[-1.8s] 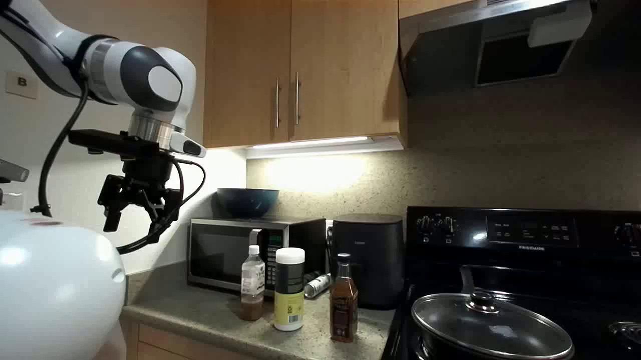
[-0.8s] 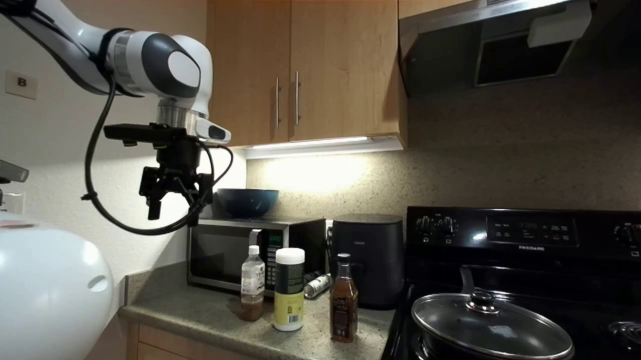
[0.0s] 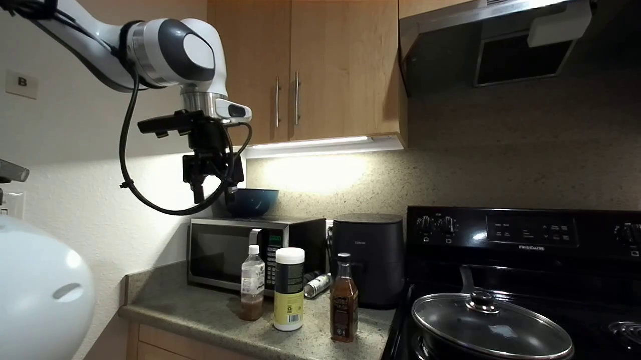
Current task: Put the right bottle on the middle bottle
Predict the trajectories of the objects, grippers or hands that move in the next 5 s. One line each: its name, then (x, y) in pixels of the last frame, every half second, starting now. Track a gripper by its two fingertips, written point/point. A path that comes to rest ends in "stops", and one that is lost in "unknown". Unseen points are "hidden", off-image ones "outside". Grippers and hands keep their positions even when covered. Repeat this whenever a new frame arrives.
gripper: (230, 206)/(202, 204) (267, 217)/(240, 215) (278, 223)/(251, 220) (292, 230)/(266, 225) (321, 241)/(296, 234) (323, 244)/(298, 235) (343, 253)/(318, 243) (353, 254)/(329, 245) (359, 263)/(331, 254) (361, 264)/(333, 255) (367, 267)/(339, 259)

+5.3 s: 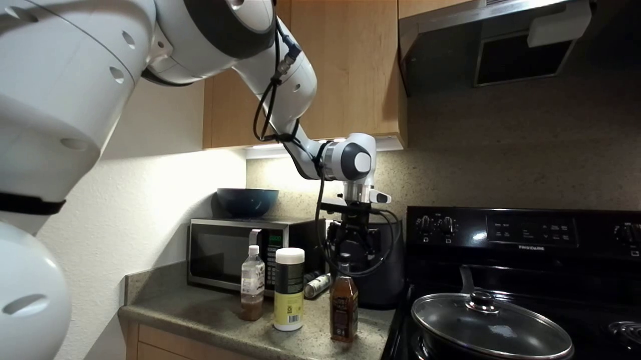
gripper: (366, 268)/(338, 261) (360, 267)/(335, 262) (353, 268)/(331, 263) (349, 270)/(338, 268) (351, 271)/(335, 267) (358, 267)/(333, 261) (363, 268)/(340, 262) (359, 271)/(346, 267) (364, 269)/(341, 263) (361, 269)/(337, 264) (358, 274)/(338, 269)

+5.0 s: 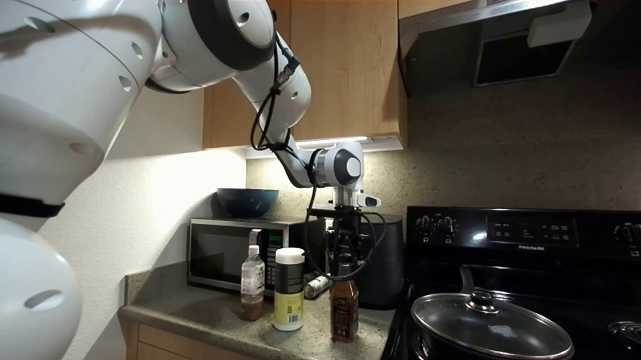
glass bottle of amber liquid: (345, 301) (344, 301) (343, 290) (332, 261) (331, 260) (326, 233) (311, 218) (303, 216) (294, 216) (285, 215) (286, 217)
gripper: (358, 274)/(338, 269) (352, 275)/(341, 272) (350, 266)/(339, 263) (338, 238)/(327, 236) (338, 239)/(327, 238) (329, 205)/(318, 207) (315, 189)/(304, 190) (305, 189)/(294, 191) (296, 190)/(285, 191) (290, 190)/(279, 189) (293, 194)/(283, 193)

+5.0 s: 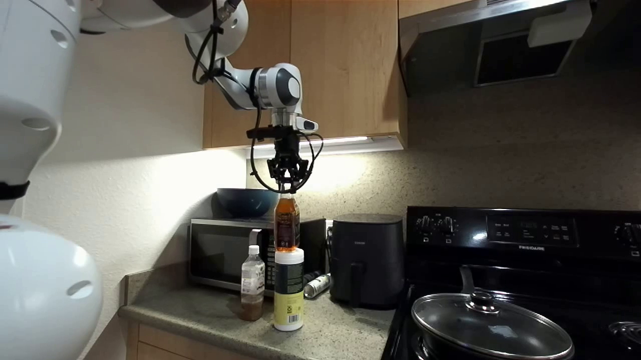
gripper: (293, 194)/(283, 193) (295, 193)/(285, 194) (294, 193)/(283, 194) (293, 192)/(282, 194) (299, 193)/(289, 195) (300, 193)/(289, 194) (301, 193)/(291, 193) (296, 183)/(286, 184) (285, 179)/(275, 180) (284, 190)/(274, 190) (286, 193)/(277, 193)

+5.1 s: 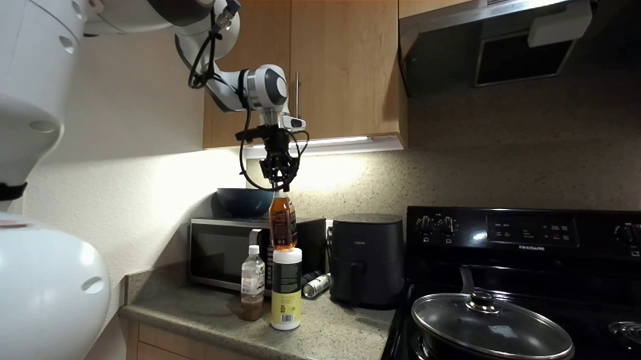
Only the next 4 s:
gripper: (287, 192)/(277, 193) (285, 193)/(276, 193) (287, 193)/(277, 193) (289, 193)/(280, 193) (290, 191)/(280, 191) (291, 190)/(282, 191) (293, 193)/(282, 193) (299, 182)/(279, 183) (296, 168)/(276, 170)

